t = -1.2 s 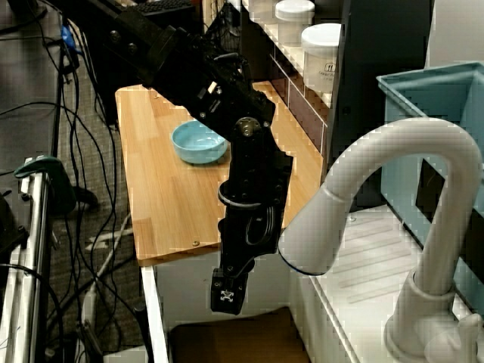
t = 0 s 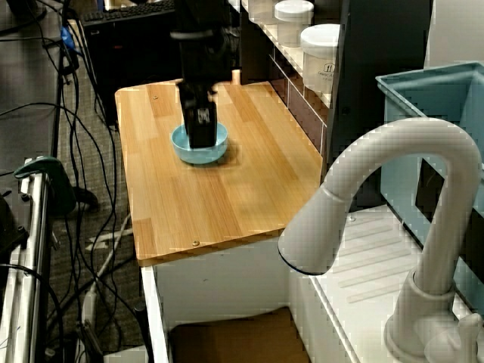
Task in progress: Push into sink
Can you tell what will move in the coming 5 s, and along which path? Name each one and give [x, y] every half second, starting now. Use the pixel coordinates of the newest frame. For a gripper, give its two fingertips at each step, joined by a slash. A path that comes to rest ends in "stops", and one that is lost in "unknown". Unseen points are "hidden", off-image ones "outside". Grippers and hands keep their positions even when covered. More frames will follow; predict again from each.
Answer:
light blue bowl: [200, 142] [200, 142] [200, 142] [200, 142] [200, 143] [204, 152] [217, 188] [225, 215] [240, 275] [260, 312] [263, 311]
black robot gripper: [203, 147]/[201, 142] [189, 119]/[188, 115] [177, 112]/[176, 109] [178, 120]/[177, 116] [188, 135]/[187, 131] [201, 157]/[200, 152] [222, 194]/[220, 189] [238, 221]/[236, 215] [242, 263]/[240, 256] [238, 288]/[237, 281] [238, 289]/[236, 281]

